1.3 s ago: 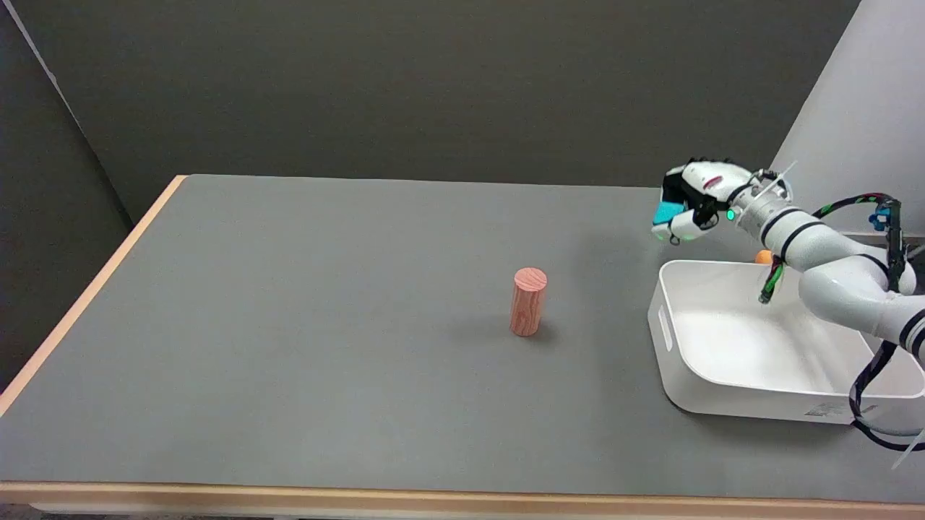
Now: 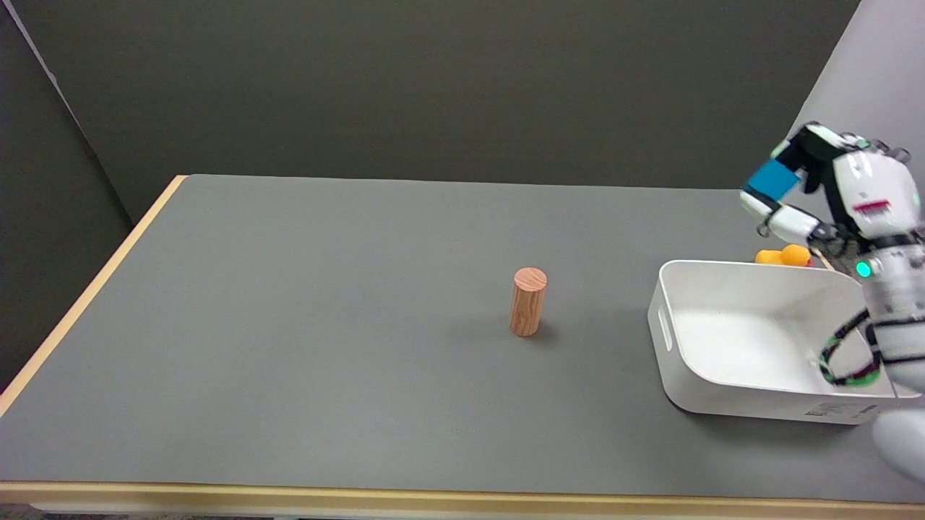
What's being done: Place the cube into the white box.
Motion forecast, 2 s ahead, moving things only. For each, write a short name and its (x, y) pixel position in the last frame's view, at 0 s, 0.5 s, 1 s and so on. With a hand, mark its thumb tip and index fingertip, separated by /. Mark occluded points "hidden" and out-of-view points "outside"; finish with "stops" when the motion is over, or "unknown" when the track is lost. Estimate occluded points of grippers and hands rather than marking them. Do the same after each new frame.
teal cube: (773, 181) (818, 234) (818, 267) (767, 296) (736, 313)
robot hand: (744, 196)/(778, 153) (789, 244)/(828, 208) (789, 274)/(828, 243) (798, 267)/(862, 208) (804, 263)/(883, 188)

